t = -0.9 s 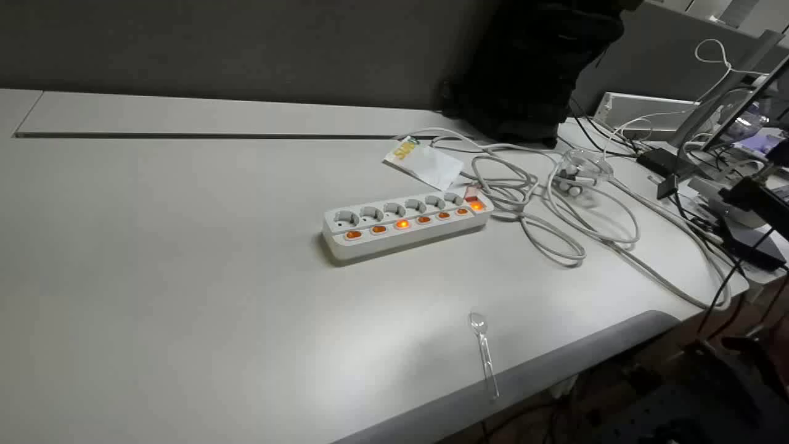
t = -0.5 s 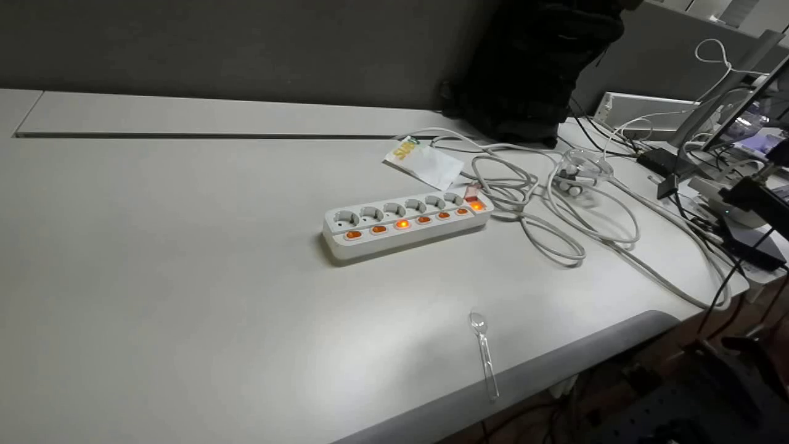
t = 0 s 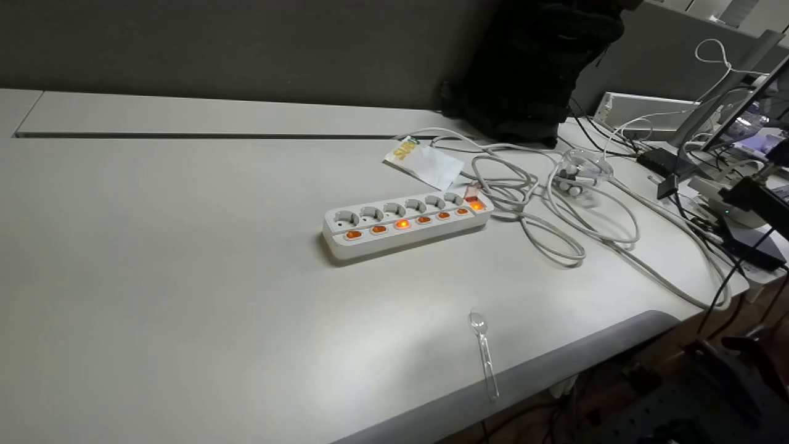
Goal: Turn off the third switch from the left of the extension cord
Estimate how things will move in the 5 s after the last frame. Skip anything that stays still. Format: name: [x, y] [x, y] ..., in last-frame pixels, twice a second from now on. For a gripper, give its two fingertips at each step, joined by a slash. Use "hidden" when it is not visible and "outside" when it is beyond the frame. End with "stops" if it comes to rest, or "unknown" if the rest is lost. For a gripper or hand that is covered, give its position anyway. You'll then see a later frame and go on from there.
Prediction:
black robot gripper: outside outside [469, 102]/[507, 99] [446, 138]/[483, 133] [426, 166]/[442, 166] [418, 187]/[424, 190] [417, 190]/[423, 192] [411, 210]/[417, 212] [406, 217]/[412, 219] [401, 223]/[407, 225] [401, 224]/[407, 226]

